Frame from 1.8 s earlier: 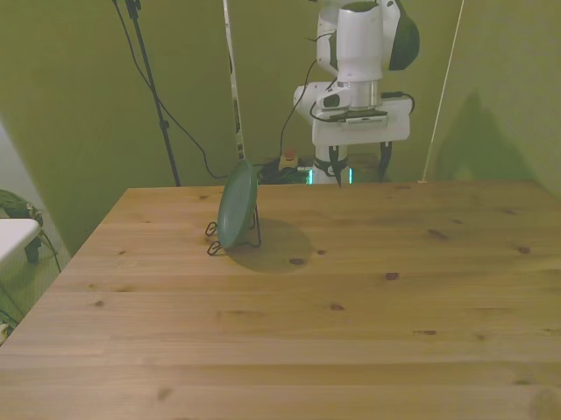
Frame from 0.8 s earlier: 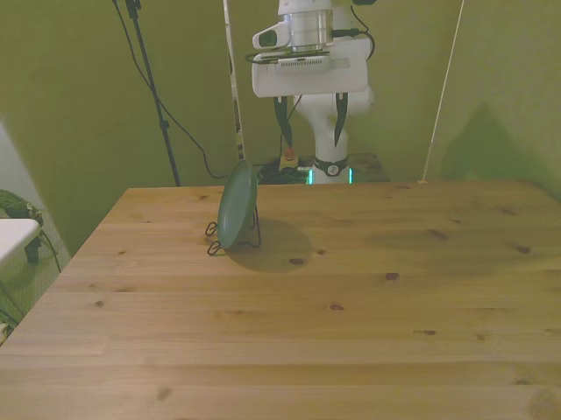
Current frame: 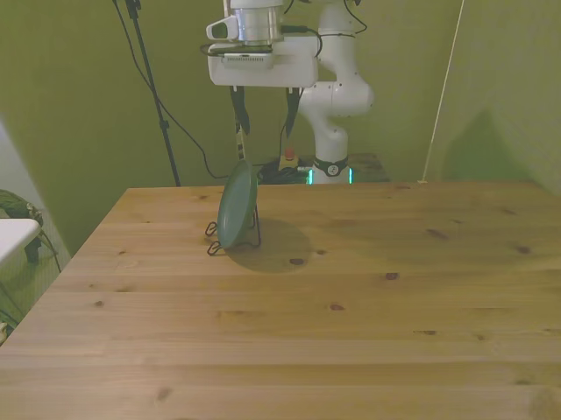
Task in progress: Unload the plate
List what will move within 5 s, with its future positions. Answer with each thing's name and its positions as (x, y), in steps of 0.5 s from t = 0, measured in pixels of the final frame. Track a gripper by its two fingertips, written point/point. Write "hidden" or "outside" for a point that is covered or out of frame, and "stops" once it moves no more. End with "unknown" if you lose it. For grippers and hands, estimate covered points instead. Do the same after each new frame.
gripper: (249, 131)/(287, 134) (218, 133)/(255, 133) (201, 146)/(239, 145) (213, 163)/(251, 154) (225, 167)/(260, 150) (219, 168)/(250, 149) (215, 169)/(246, 150) (233, 182)/(265, 161) (246, 186)/(278, 163) (252, 183)/(277, 166) (256, 177)/(267, 169)

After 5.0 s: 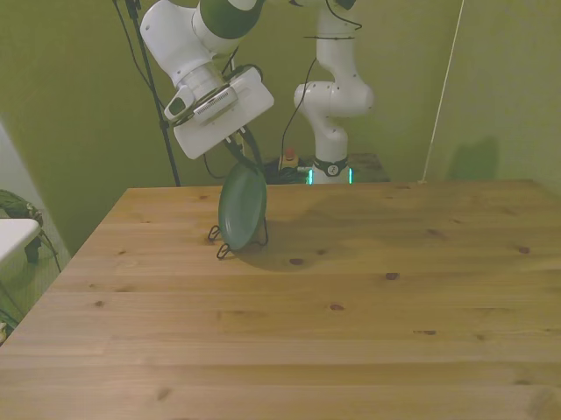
green plate: (243, 205) (238, 200) (235, 189) (229, 156) (256, 143) (290, 209) (317, 281) (321, 303) (334, 315) stops
gripper: (256, 177)/(267, 169) (256, 171)/(257, 170) (255, 161)/(255, 161) (252, 125)/(252, 125) (278, 94)/(278, 94) (344, 181)/(344, 181) (358, 254)/(358, 254) (369, 288)/(369, 288) (358, 286)/(358, 286) (361, 232)/(361, 232) (361, 190)/(368, 188)

